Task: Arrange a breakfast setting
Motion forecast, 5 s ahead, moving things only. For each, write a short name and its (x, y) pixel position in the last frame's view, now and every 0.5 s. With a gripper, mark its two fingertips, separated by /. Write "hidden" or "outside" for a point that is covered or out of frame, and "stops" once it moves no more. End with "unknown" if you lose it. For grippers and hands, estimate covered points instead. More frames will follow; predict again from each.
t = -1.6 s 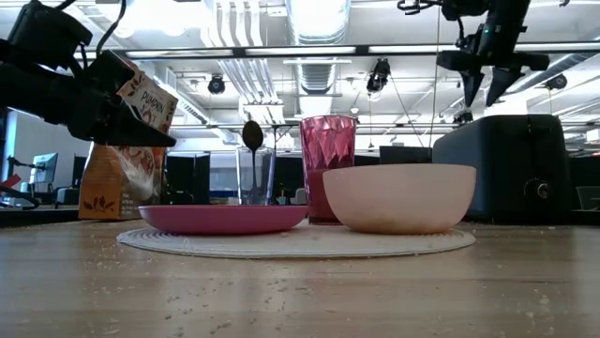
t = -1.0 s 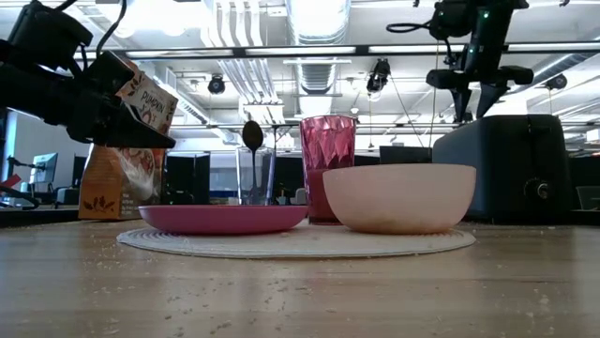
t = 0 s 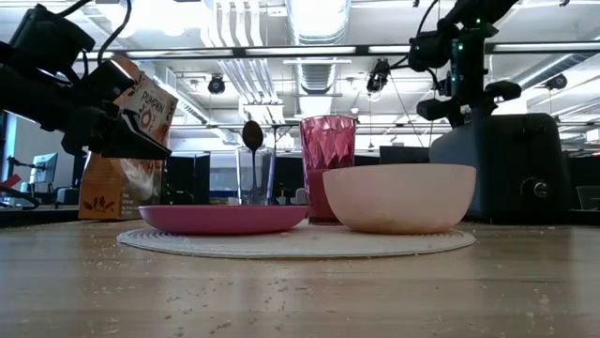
brown bagel: hidden hidden hidden hidden (456, 114) (446, 95) (397, 70) (344, 43) (269, 55) (215, 47) (196, 47)
robot's left gripper: (170, 155)/(168, 156) (169, 156)/(167, 158) (169, 156)/(167, 157) (169, 156)/(167, 157) (169, 156)/(167, 158) (169, 155)/(169, 157) (170, 151)/(170, 153) (182, 115)/(181, 110) (184, 87)/(174, 69) (185, 71)/(172, 48) (181, 54)/(163, 29)
robot's right gripper: (455, 146)/(467, 145) (458, 131)/(470, 131) (456, 135)/(468, 135) (458, 135)/(464, 135) (455, 123)/(459, 123) (445, 87)/(449, 88) (405, 56)/(408, 59) (360, 9)/(361, 14) outside outside outside

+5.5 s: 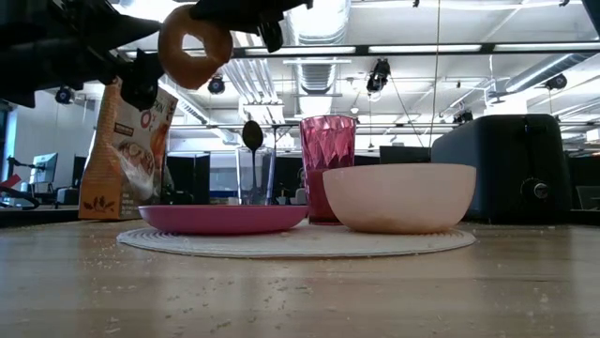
brown bagel: (195, 47) (193, 42) (193, 45) (197, 71) (202, 135) (208, 171) (223, 185) (221, 192) (217, 199) hidden hidden
robot's left gripper: (182, 53)/(162, 28) (179, 43)/(171, 33) (176, 39)/(174, 37) (181, 61)/(180, 59) (191, 127)/(190, 125) (199, 159)/(199, 157) (217, 173)/(217, 171) (214, 179)/(217, 165) (199, 198)/(203, 183) (184, 182)/(186, 167) (182, 105)/(176, 88)
robot's right gripper: outside outside outside outside outside/(299, 4) (302, 4)/(310, 22) (305, 9)/(313, 26) (307, 11)/(315, 29) (314, 16)/(323, 34) (334, 3)/(342, 23) (365, 20)/(375, 38)

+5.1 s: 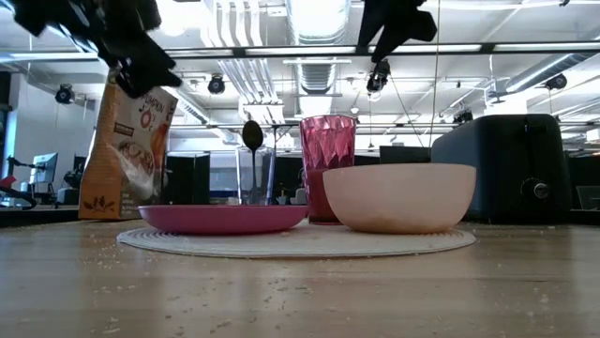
robot's left gripper: (181, 86)/(175, 70) (152, 83)/(145, 67) (143, 89)/(133, 70) (159, 120)/(149, 105) (162, 111)/(151, 99) (162, 114)/(150, 102) (161, 116)/(150, 104) (162, 117)/(150, 105) (162, 121)/(150, 109) (164, 125)/(154, 115) (164, 126)/(154, 115)
robot's right gripper: (369, 23)/(379, 40) (382, 57)/(391, 70) (448, 69)/(465, 86) (583, 14)/outside outside outside outside outside outside outside outside

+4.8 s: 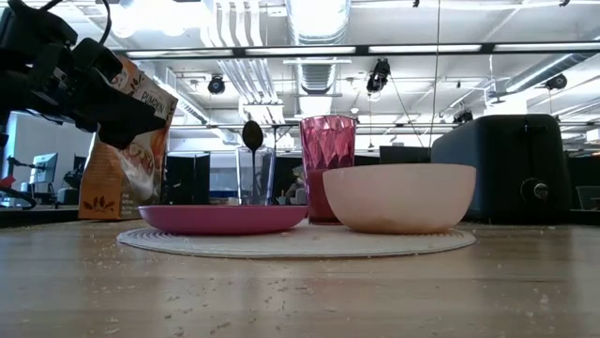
robot's left gripper: (164, 125)/(154, 115) (164, 126)/(154, 115) (164, 125)/(154, 114) (165, 123)/(157, 109) (170, 121)/(165, 105) (171, 119)/(168, 103) (172, 121)/(171, 106) (172, 122)/(171, 106) (172, 124)/(173, 111) stops

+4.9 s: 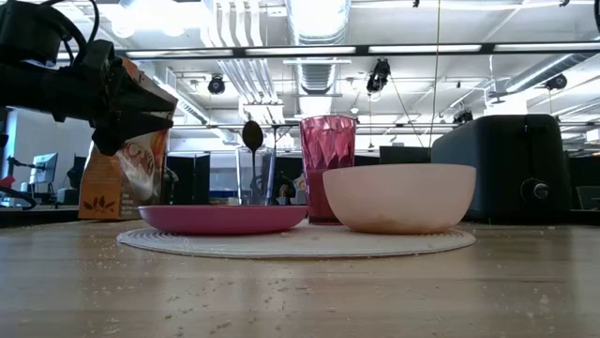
robot's left gripper: (172, 125)/(173, 111) (172, 125)/(173, 111) (172, 125)/(173, 111) (172, 125)/(173, 112) (172, 126)/(173, 112) (172, 127)/(173, 114) (172, 128)/(173, 114) (172, 128)/(173, 114) (172, 128)/(173, 114) (172, 128)/(173, 115) (156, 31)/(137, 8)

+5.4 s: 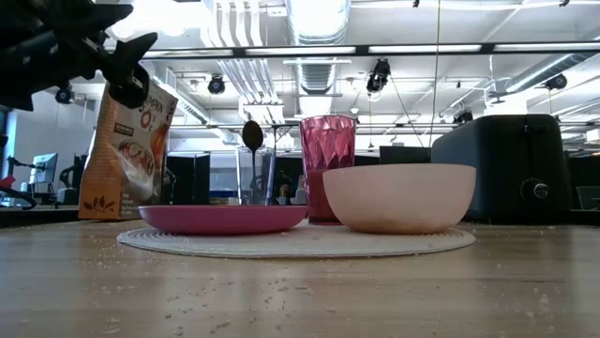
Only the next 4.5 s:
brown bagel: hidden (248, 0) (212, 16) (203, 23) (203, 21) (199, 13) (197, 5) stops
robot's left gripper: (156, 37)/(135, 14) (154, 43)/(130, 23) (172, 2)/outside (158, 17)/outside (183, 26)/(150, 3) (198, 25)/(165, 2) (208, 18)/outside (202, 10)/outside (204, 15)/outside (201, 10)/outside

